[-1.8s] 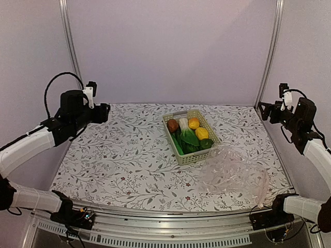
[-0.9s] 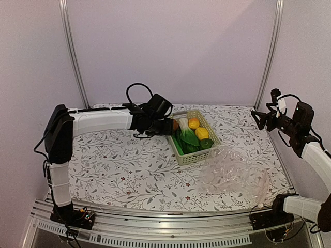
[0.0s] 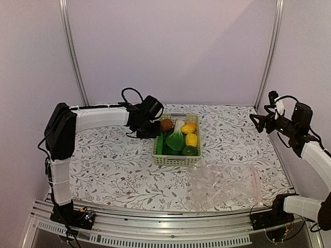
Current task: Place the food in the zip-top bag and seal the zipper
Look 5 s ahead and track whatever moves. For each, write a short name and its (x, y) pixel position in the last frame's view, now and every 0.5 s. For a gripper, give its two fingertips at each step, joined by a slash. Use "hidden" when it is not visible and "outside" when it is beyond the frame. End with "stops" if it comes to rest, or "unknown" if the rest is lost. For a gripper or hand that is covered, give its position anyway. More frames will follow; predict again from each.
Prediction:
pale green plastic basket: (177, 140) (167, 142) (163, 142) (163, 142) (151, 142) (147, 143) stops
clear zip-top bag: (222, 185) (221, 187) (220, 187) (220, 187) (220, 187) (220, 187) (220, 187) (220, 187) (221, 187) (220, 162) (218, 129)
brown potato: (166, 125) (161, 125) (159, 126) (158, 126) (146, 127) (142, 127) stops
bok choy: (176, 138) (166, 139) (163, 139) (163, 139) (151, 140) (147, 141) stops
orange mango: (188, 128) (182, 131) (179, 132) (179, 132) (167, 132) hidden (163, 132) (163, 132) (163, 132) (163, 132) hidden
yellow lemon: (191, 140) (182, 144) (178, 146) (178, 146) (166, 146) (162, 146) (162, 146) (162, 146) (162, 146) hidden hidden
robot's left gripper: (154, 136)/(155, 135) (120, 141)/(121, 141) (127, 124)/(138, 123) (141, 130)/(148, 130) (132, 134)/(133, 134) (147, 122)/(160, 125) (214, 170)/(219, 185) (228, 187)/(231, 203) (230, 195)/(230, 195) (214, 164)/(214, 164) (205, 128)/(205, 128)
robot's right gripper: (251, 115)/(265, 107) (250, 117)/(264, 108) (255, 116)/(269, 106) (262, 144)/(274, 130) (263, 162)/(271, 151) (261, 172)/(268, 162) (260, 159)/(267, 152) (259, 159)/(267, 151) (258, 158)/(266, 151) (260, 142)/(269, 136) (255, 124)/(263, 124)

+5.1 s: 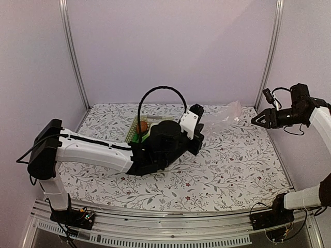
clear zip-top bag: (217, 120) (221, 117) (224, 115) (227, 113) (228, 119) (226, 119) (220, 125) (217, 126) (218, 127) (220, 129) (217, 130)
robot's left gripper: (203, 126)/(203, 126) (207, 123)/(207, 123) (208, 124)/(208, 124) (211, 123)/(211, 123) (212, 130)/(220, 135) (197, 126)/(214, 132) (197, 128)/(212, 126) (192, 131)/(204, 126) (198, 127)/(207, 123) (200, 127)/(200, 127) (199, 130)/(199, 130)
robot's right gripper: (253, 121)/(258, 122) (248, 111)/(248, 116) (251, 105)/(249, 112) (249, 106)/(248, 113) (248, 110)/(249, 110) (232, 110)/(232, 110) (213, 123)/(213, 122) (208, 122)/(209, 122) (208, 125)/(208, 125) (206, 127)/(212, 123) (211, 134)/(216, 129)

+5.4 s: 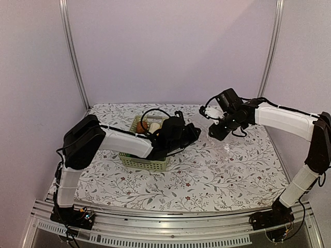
clear zip-top bag: (216, 131) (216, 128) (217, 126) (218, 123) (223, 119) (225, 121) (227, 122) (227, 122) (227, 123) (225, 124) (221, 124)
brown potato: (142, 127) (142, 127) (142, 127) (142, 127) (142, 127) (142, 127) (142, 127) (141, 128) (144, 118) (168, 104) (204, 116)
robot's left gripper: (199, 130)/(199, 130) (200, 122)/(200, 122) (198, 131)/(198, 131) (195, 129)/(206, 125) (165, 115)/(179, 114) (130, 122)/(144, 121) (137, 122)/(149, 121) (135, 129)/(146, 130) (134, 125)/(142, 125) (162, 107)/(170, 106) (206, 123)/(213, 122)
robot's right gripper: (210, 135)/(215, 130) (215, 136)/(218, 133) (226, 118)/(227, 118) (228, 118)/(229, 118) (233, 119)/(233, 119) (235, 121)/(235, 121) (236, 123)/(236, 123) (236, 122)/(236, 122) (236, 123)/(236, 123) (233, 123)/(233, 123) (225, 125)/(225, 125)

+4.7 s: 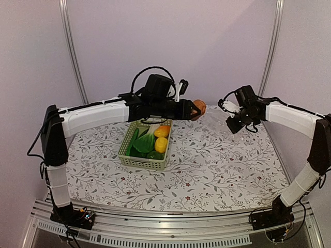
clear zip-top bag: (222, 124) (220, 125) (219, 125) (221, 124) (226, 116) (227, 113) (228, 115) (228, 118) stops
brown potato: (198, 110) (210, 121) (209, 125) (212, 127) (228, 123) (234, 120) (233, 121) (232, 123) stops
bok choy: (146, 140) (146, 140) (146, 140) (146, 140) (146, 140) (146, 140) (146, 140) (146, 140) (146, 140) (144, 136) (142, 119)
robot's left gripper: (191, 114)/(199, 113) (208, 128)/(215, 127) (202, 128)/(210, 123) (205, 119)/(216, 114) (192, 88)/(203, 86) (172, 121)/(186, 121) (151, 133)/(165, 135) (139, 142)/(153, 144) (138, 148)/(152, 151) (137, 145)/(143, 147) (137, 119)/(139, 120)
robot's right gripper: (228, 125)/(229, 125) (224, 125)/(224, 125) (223, 125)/(223, 125) (227, 122)/(227, 122) (236, 114)/(236, 114) (236, 111)/(237, 111) (238, 113)/(238, 113) (238, 116)/(238, 116) (237, 117)/(237, 117) stops

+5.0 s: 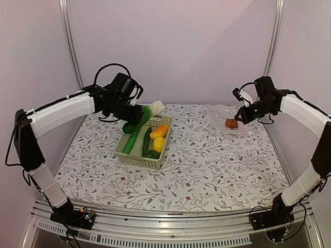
clear zip-top bag: (227, 120) (224, 118) (222, 117) (219, 120) (224, 127) (222, 121) stops
brown potato: (231, 123) (231, 123) (228, 122) (227, 124) (240, 130) (227, 134) hidden hidden (232, 130) stops
bok choy: (142, 117) (172, 107) (198, 124) (205, 126) (212, 131) (217, 123) (218, 129) (218, 129) (217, 127) (215, 126) (214, 126)
robot's left gripper: (137, 118)/(139, 118) (163, 109)/(164, 109) (191, 126)/(192, 126) (197, 127)/(198, 126) (200, 107)/(208, 91) (185, 104)/(196, 96) (194, 135)/(202, 130) (200, 134)/(207, 131) (201, 126)/(209, 123) (190, 121)/(207, 118) (195, 135)/(203, 133)
robot's right gripper: (236, 118)/(236, 118) (232, 118)/(232, 118) (229, 116)/(230, 116) (227, 117)/(227, 117) (224, 116)/(224, 116) (228, 106)/(229, 106) (225, 109)/(225, 109) (225, 109)/(225, 109) stops

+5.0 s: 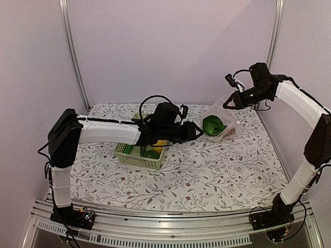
clear zip-top bag: (222, 121) (223, 122) (222, 120) (218, 110) (230, 105) (224, 119) (225, 120) (225, 121) stops
brown potato: (230, 131) (231, 131) (229, 131) (216, 134) (244, 116) (229, 124) stops
bok choy: (214, 126) (215, 126) (215, 125) (217, 119) (235, 111) (223, 126) stops
robot's left gripper: (196, 136)/(203, 133) (200, 138)/(206, 136) (204, 129)/(204, 129) (211, 95)/(211, 95) (211, 107)/(213, 105) (190, 120)/(202, 119) (152, 116)/(167, 118) (145, 134)/(160, 135) (150, 144)/(163, 144) (154, 144)/(163, 144) (150, 140)/(156, 139)
robot's right gripper: (224, 107)/(224, 107) (224, 107)/(224, 107) (225, 109)/(225, 109) (234, 98)/(235, 98) (237, 96)/(237, 96) (232, 108)/(232, 108) (232, 109)/(233, 109) (233, 112)/(233, 112) stops

